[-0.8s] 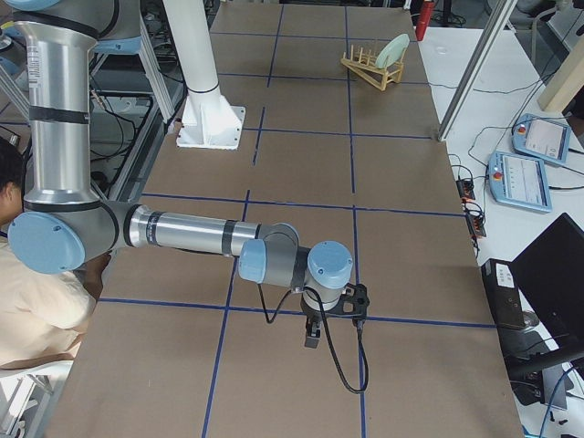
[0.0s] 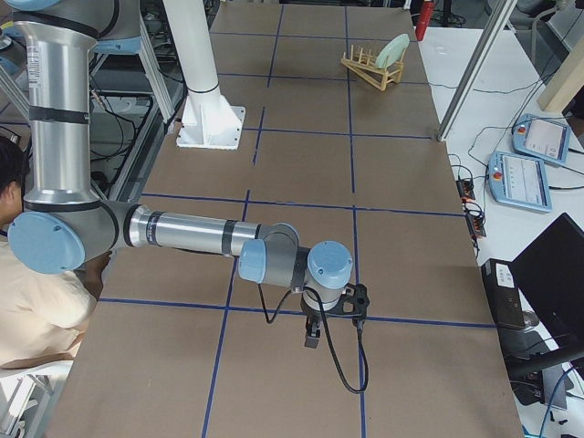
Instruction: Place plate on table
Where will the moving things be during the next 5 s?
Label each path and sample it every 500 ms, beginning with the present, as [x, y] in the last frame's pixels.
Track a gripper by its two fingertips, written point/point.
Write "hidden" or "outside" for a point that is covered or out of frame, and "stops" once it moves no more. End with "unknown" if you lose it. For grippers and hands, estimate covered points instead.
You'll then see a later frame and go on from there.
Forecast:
pale green plate: [392, 51] [392, 51] [392, 51] [392, 51] [392, 51] [392, 51] [392, 51] [392, 51] [392, 46] [396, 36] [370, 60]
right gripper: outside outside outside outside [384, 13]/[398, 10] [388, 21]/[400, 19] [391, 31]/[402, 29] [395, 38]/[403, 37] [401, 33]/[405, 35] [406, 20]/[410, 21] [382, 49]/[385, 51]

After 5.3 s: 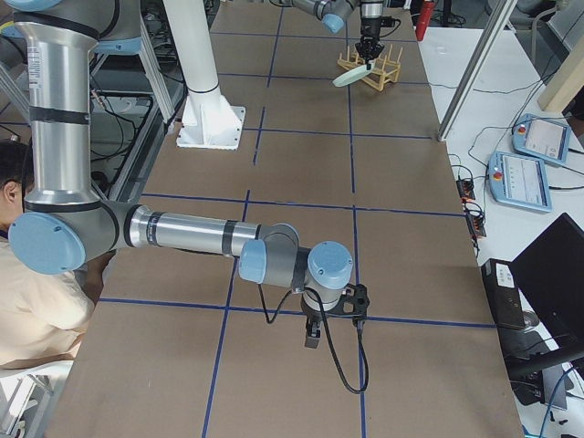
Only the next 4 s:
pale green plate: [353, 75] [330, 86] [306, 97] stops
right gripper: [367, 67]/[370, 69] [340, 85]/[343, 89] [312, 103]/[316, 109] [321, 75]/[325, 80] [339, 38]/[342, 40] [349, 14]/[352, 15] outside outside outside

